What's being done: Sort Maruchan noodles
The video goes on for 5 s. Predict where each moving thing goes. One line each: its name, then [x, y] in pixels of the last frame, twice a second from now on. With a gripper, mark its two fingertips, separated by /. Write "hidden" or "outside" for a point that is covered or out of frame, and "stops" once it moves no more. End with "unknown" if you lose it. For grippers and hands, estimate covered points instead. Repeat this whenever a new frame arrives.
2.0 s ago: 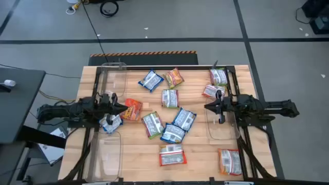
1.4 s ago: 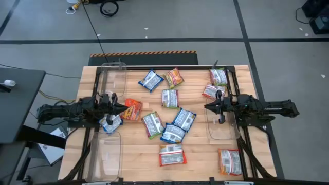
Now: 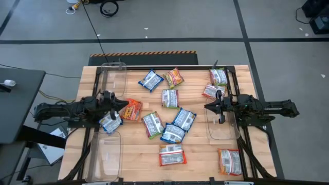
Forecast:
orange noodle packet: [132, 109] [132, 109] [132, 109] [134, 109] [135, 109] [136, 109] [137, 109] [137, 109] [137, 108] [136, 108] [145, 110]
robot's left gripper: [129, 103]/[129, 103] [130, 117]/[130, 117] [120, 114]/[125, 114] [120, 112]/[126, 113] [128, 111]/[133, 111] [128, 110]/[134, 111] [122, 113]/[129, 112] [126, 113]/[132, 112] [126, 114]/[133, 113] [130, 113]/[133, 114] [138, 115]/[139, 115]

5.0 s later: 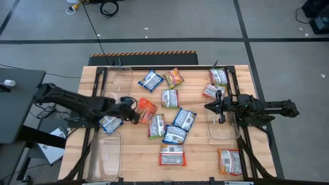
orange noodle packet: [145, 110] [124, 130] [112, 141] [105, 139] [107, 131] stops
orange noodle packet: [172, 155] [172, 155] [172, 155] [172, 155] [172, 155] [172, 155] [172, 155] [170, 155] [167, 155] [169, 153] [158, 156]
clear plastic container: [104, 156] [104, 156] [104, 156] [104, 156] [103, 148] stops
robot's left gripper: [138, 115]/[139, 115] [114, 127]/[114, 127] [103, 139]/[103, 140] [97, 136]/[97, 136] [99, 129]/[99, 130] [96, 129]/[96, 135] [124, 143]/[123, 153] [159, 158]/[157, 167] [163, 159]/[161, 166] [164, 153]/[163, 158] [159, 157]/[158, 158]
robot's right gripper: [204, 107]/[204, 106] [204, 106]/[204, 105] [215, 87]/[215, 86] [192, 97]/[192, 97] [169, 124]/[169, 123] [169, 145]/[169, 142] [185, 165]/[184, 162] [185, 167]/[184, 164] [174, 155]/[174, 152] [181, 164]/[180, 161] [186, 161]/[186, 158]

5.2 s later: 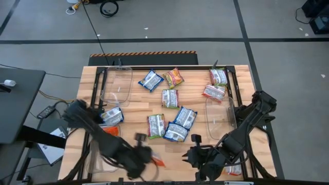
orange noodle packet: [152, 158] [118, 147] [106, 145] [107, 142] [106, 139] [106, 138] stops
robot's left gripper: [145, 155]/[145, 156] [101, 148]/[101, 149] [102, 145]/[102, 146] [101, 139]/[101, 140] [99, 129]/[101, 133] [97, 139]/[98, 143] [112, 151]/[111, 156] [121, 150]/[120, 155] [125, 151]/[123, 157] [131, 139]/[130, 146] [138, 133]/[131, 148]
robot's right gripper: [183, 161]/[183, 157] [170, 159]/[171, 156] [168, 158]/[168, 155] [168, 157]/[169, 154] [170, 151]/[171, 148] [196, 150]/[198, 148] [223, 170]/[229, 168] [229, 168]/[237, 166] [227, 167]/[227, 167] [195, 165]/[195, 165] [166, 156]/[166, 156]

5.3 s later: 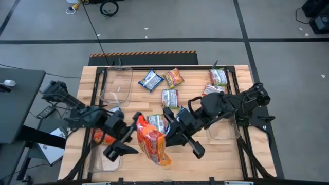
orange noodle packet: [153, 141] [149, 140] [135, 137] [115, 137] [109, 138] [107, 140] [106, 142] [106, 144] stops
robot's left gripper: [147, 138]/[136, 153] [150, 138]/[139, 149] [142, 135]/[138, 141] [100, 143]/[100, 148] [104, 144]/[104, 149] [104, 138]/[105, 146] [103, 140]/[104, 148] [102, 134]/[104, 142] [142, 97]/[145, 104] [144, 73]/[147, 78] [148, 67]/[151, 72]
robot's right gripper: [161, 148]/[161, 148] [155, 141]/[155, 140] [173, 128]/[170, 120] [176, 124]/[176, 115] [174, 125]/[174, 117] [189, 121]/[190, 113] [189, 120]/[191, 113] [185, 107]/[187, 100] [186, 86]/[192, 82] [205, 81]/[212, 80] [208, 91]/[214, 90]

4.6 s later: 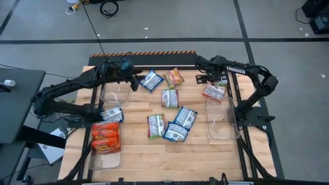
orange noodle packet: [214, 92] [214, 92] [204, 85] [185, 85] [177, 104] [172, 114] [165, 115] [132, 149] [123, 153] [114, 156] [107, 158]
green noodle packet: [218, 77] [218, 77] [214, 77] [208, 78] [208, 78] [208, 78] [208, 78] hidden hidden hidden hidden
robot's left gripper: [143, 71]/[146, 76] [150, 67]/[152, 73] [153, 86]/[154, 91] [159, 103]/[160, 112] [170, 109]/[167, 116] [171, 113]/[167, 118] [166, 114]/[165, 117] [130, 145]/[130, 149] [107, 153]/[108, 156] [109, 153]/[110, 157] [102, 160]/[103, 167]
robot's right gripper: [206, 84]/[213, 83] [208, 91]/[213, 90] [200, 77]/[200, 77] [183, 83]/[183, 83] [173, 103]/[173, 103] [167, 107]/[167, 107] [163, 97]/[165, 97] [183, 85]/[184, 84] [183, 88]/[185, 87] stops

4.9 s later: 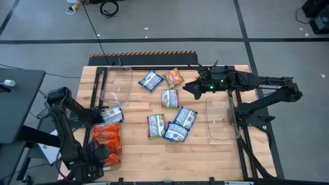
green noodle packet: [156, 126] [156, 126] [156, 126] [157, 126] [157, 126] [157, 126] [160, 130] [145, 129] [130, 103] [123, 77] [120, 76]
robot's left gripper: [104, 158]/[105, 164] [116, 132]/[118, 138] [137, 112]/[140, 118] [159, 117]/[159, 124] [150, 123]/[147, 129] [153, 122]/[148, 126] [155, 129]/[155, 129] [141, 121]/[141, 121] [124, 101]/[124, 101] [118, 77]/[118, 77] [117, 78]/[117, 78]
robot's right gripper: [183, 88]/[185, 86] [183, 89]/[185, 86] [186, 92]/[188, 87] [191, 98]/[193, 93] [195, 109]/[196, 103] [196, 107]/[198, 102] [195, 106]/[198, 101] [189, 109]/[192, 105] [183, 108]/[185, 105] [183, 112]/[185, 108] [182, 101]/[184, 97]

